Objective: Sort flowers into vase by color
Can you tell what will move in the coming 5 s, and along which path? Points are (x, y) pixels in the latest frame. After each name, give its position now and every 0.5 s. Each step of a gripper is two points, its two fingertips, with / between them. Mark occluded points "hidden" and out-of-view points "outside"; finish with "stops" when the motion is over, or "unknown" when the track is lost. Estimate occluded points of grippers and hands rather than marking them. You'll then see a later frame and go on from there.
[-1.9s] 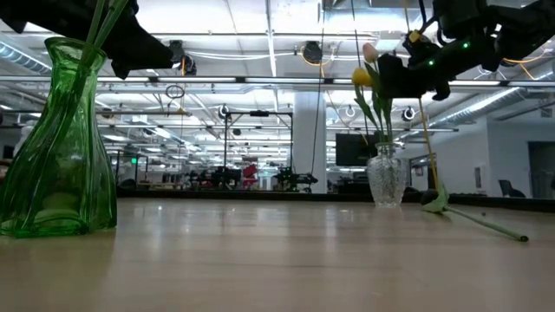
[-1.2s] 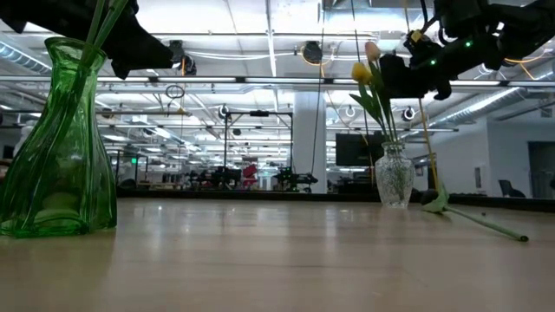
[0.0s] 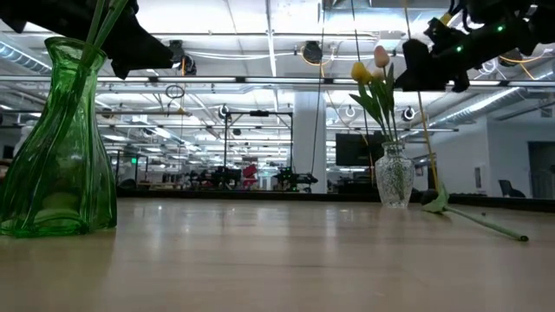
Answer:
dark tulip: (452, 209) (452, 209) (452, 209) (452, 209) (452, 209) (452, 209) (444, 180) (424, 57) hidden hidden hidden
robot's left gripper: (173, 65)/(172, 56) (173, 65)/(173, 56) (173, 65)/(173, 56) (173, 66)/(173, 57) (171, 71)/(172, 63) (169, 75)/(170, 68) (168, 77)/(169, 70) (168, 77)/(169, 70) (167, 75)/(166, 66) (157, 75)/(150, 64) (142, 68)/(131, 56)
robot's right gripper: (393, 87)/(402, 90) (407, 62)/(413, 67) (416, 80)/(416, 81) (459, 144)/(459, 145) (438, 179)/(456, 179) (421, 215)/(452, 214) (438, 202)/(438, 202) (400, 61)/(401, 62) outside outside outside

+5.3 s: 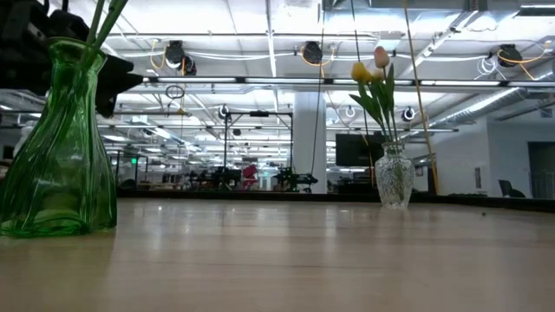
dark tulip: hidden (96, 10) (96, 16) (96, 24) (96, 31) (62, 43) (27, 54) (19, 61) (16, 65) hidden hidden
green glass vase: (63, 154) (63, 154) (63, 154) (63, 154) (63, 154) (44, 150) (25, 146) (20, 146) (20, 146) (5, 156) (5, 156)

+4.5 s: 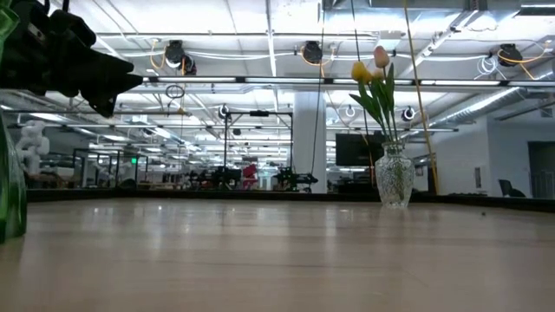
robot's right gripper: outside outside outside outside outside outside outside (251, 27)/(262, 53) (295, 99)/(295, 108) (376, 119)/(371, 125) (409, 98)/(401, 110)

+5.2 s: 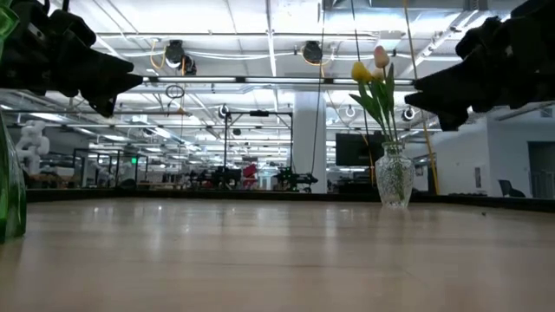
robot's right gripper: (412, 86)/(404, 100) (420, 81)/(412, 94) (430, 80)/(422, 93) (434, 78)/(427, 89) stops

